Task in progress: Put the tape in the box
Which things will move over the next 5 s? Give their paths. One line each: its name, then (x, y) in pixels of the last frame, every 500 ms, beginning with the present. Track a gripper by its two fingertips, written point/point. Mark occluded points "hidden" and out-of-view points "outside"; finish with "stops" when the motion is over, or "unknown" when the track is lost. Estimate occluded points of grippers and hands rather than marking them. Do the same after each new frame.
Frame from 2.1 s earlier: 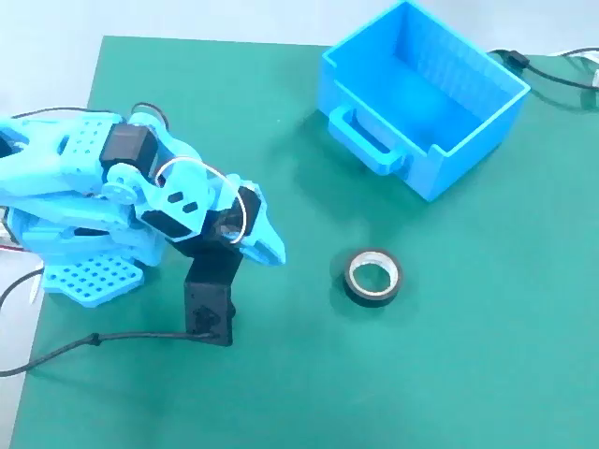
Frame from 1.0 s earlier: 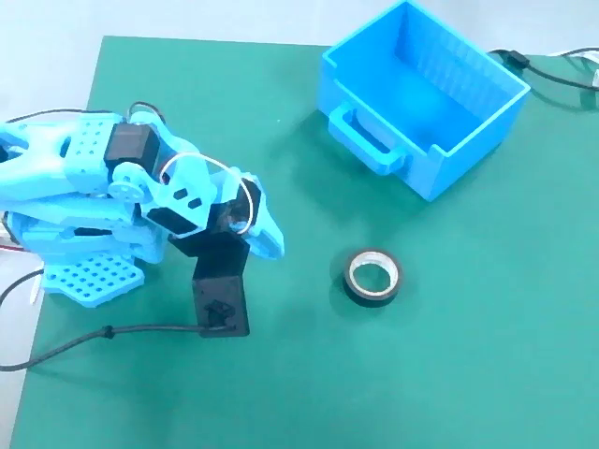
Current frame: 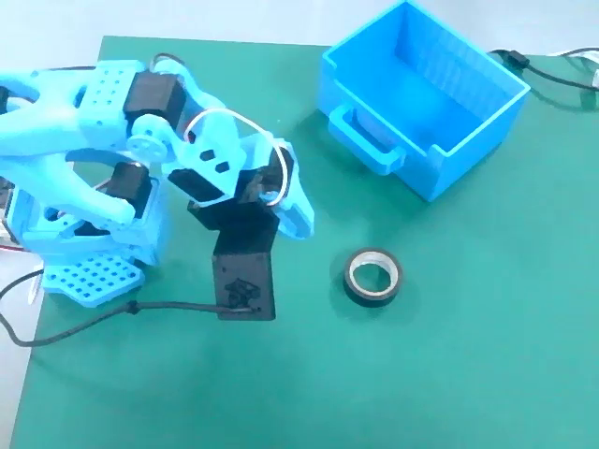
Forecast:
black tape roll: (373, 277) (373, 277) (373, 277) (373, 277) (373, 277) (373, 277) (361, 278) (367, 260) (399, 212) (431, 165) (452, 107)
gripper: (304, 236)/(304, 236) (316, 252)/(327, 253) (321, 264)/(348, 267) (320, 263)/(348, 266) (322, 273)/(352, 275) (322, 277)/(352, 280) (320, 281)/(335, 282) (323, 281)/(325, 281) (333, 278)/(335, 278) (387, 219)/(390, 219) (423, 108)/(426, 106)

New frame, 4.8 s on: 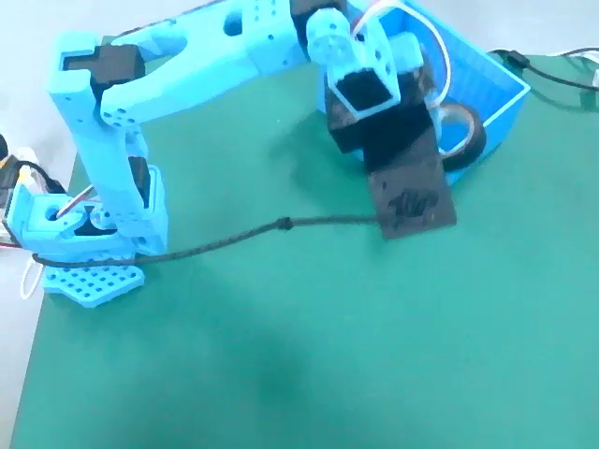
black tape roll: (450, 137) (454, 62) (458, 40) (452, 52) (446, 58) (445, 67) (438, 103) (436, 111) stops
gripper: (418, 153)/(420, 152) (428, 61)/(430, 59) (437, 60)/(439, 58) (435, 78)/(437, 77) (427, 76)/(429, 74) (423, 73)/(425, 71) (423, 73)/(451, 52) (434, 88)/(463, 67) (439, 85)/(473, 64) (379, 112)/(417, 94) (319, 168)/(351, 153)

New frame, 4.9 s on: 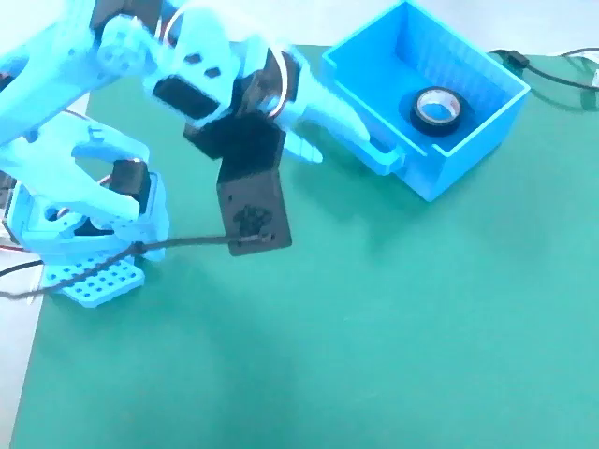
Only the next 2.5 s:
gripper: (326, 157)/(359, 142) (304, 213)/(332, 203) (289, 246)/(314, 239) (286, 254)/(304, 249) (288, 255)/(303, 251) (288, 254)/(291, 254)

